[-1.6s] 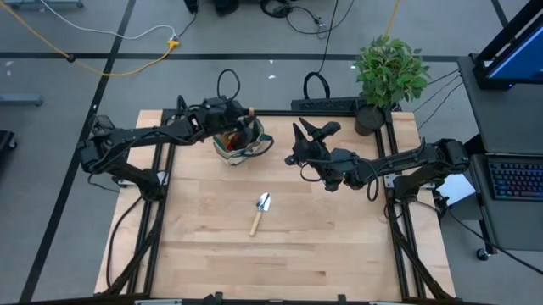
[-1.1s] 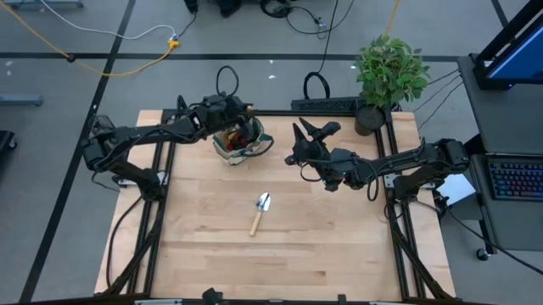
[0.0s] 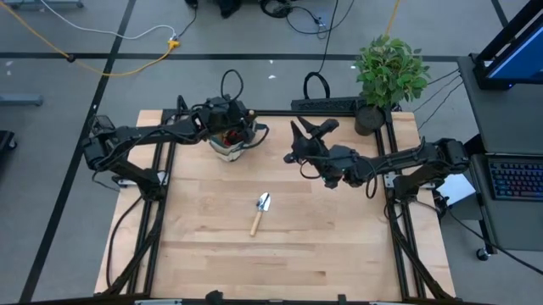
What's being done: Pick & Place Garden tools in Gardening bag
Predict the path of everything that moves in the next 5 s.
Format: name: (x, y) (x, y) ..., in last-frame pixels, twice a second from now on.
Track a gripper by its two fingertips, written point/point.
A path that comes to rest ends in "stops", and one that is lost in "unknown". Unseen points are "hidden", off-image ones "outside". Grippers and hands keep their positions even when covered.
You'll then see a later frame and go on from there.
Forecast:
robot's left gripper: (256, 112)/(257, 114) (256, 115)/(258, 118) (254, 116)/(257, 120) (248, 106)/(253, 113) (242, 120)/(244, 127) (239, 172)/(238, 181) (246, 199)/(243, 208) (261, 207)/(260, 215) (259, 219)/(254, 223) stops
robot's right gripper: (292, 121)/(297, 116) (289, 123)/(294, 118) (289, 124)/(294, 119) (289, 124)/(294, 119) (289, 124)/(294, 119) (287, 132)/(292, 127) (283, 163)/(287, 157) (299, 177)/(301, 170) (313, 181)/(314, 175) stops

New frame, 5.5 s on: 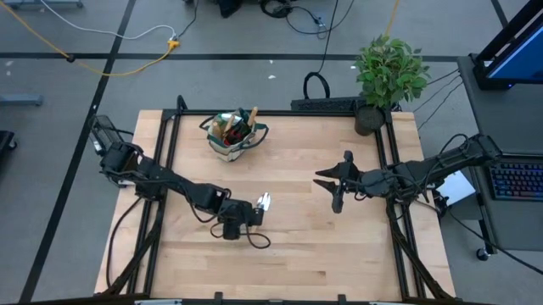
wooden-handled metal trowel: (260, 213) (260, 213) (260, 213) (261, 204) (257, 166) (243, 127) (237, 113) (242, 118) (243, 121) (244, 125) (243, 130)
robot's left gripper: (258, 223)/(251, 223) (262, 223)/(256, 222) (259, 225)/(255, 224) (261, 218)/(259, 219) (271, 180)/(270, 184) (247, 115)/(250, 119) (242, 102)/(246, 104) (249, 107)/(252, 109) (250, 107)/(253, 109) (253, 114)/(256, 116) (247, 123)/(249, 125)

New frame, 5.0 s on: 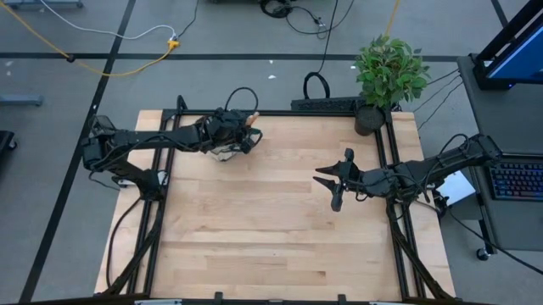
robot's left gripper: (247, 123)/(249, 125) (245, 121)/(250, 128) (238, 114)/(245, 123) (212, 130)/(217, 138) (207, 146)/(209, 156) (219, 170)/(217, 179) (215, 169)/(213, 179) (211, 171)/(209, 181) (211, 173)/(210, 183) (215, 177)/(214, 187) (215, 176)/(214, 186)
robot's right gripper: (313, 177)/(315, 170) (313, 177)/(315, 170) (313, 177)/(315, 170) (325, 173)/(326, 167) (342, 167)/(344, 161) (341, 187)/(341, 181) (354, 187)/(353, 181) (349, 191)/(348, 186) (348, 192)/(347, 187) (350, 192)/(349, 186) (348, 185)/(347, 179)

